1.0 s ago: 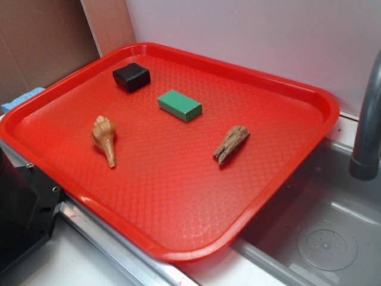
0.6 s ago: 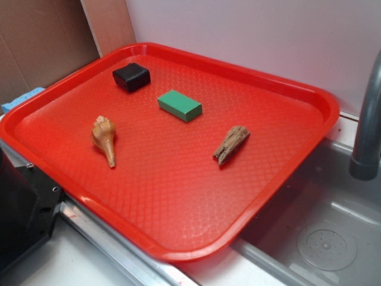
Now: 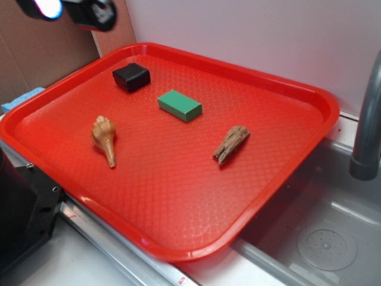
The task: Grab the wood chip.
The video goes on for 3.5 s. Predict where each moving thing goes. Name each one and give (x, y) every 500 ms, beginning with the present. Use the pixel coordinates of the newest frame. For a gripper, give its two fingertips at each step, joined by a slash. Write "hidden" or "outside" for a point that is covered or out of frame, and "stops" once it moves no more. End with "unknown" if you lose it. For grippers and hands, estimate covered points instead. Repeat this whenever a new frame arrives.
brown wood chip: (232, 144) (232, 144) (232, 144) (232, 144) (234, 145) (238, 146) (210, 120) (149, 46)
robot's right gripper: (57, 19)/(98, 26) (140, 66)/(189, 68) (192, 110)/(245, 118) (215, 140)/(264, 152) (225, 141)/(268, 149) (234, 142)/(261, 147) (209, 115)/(234, 121) (155, 44)/(179, 47)

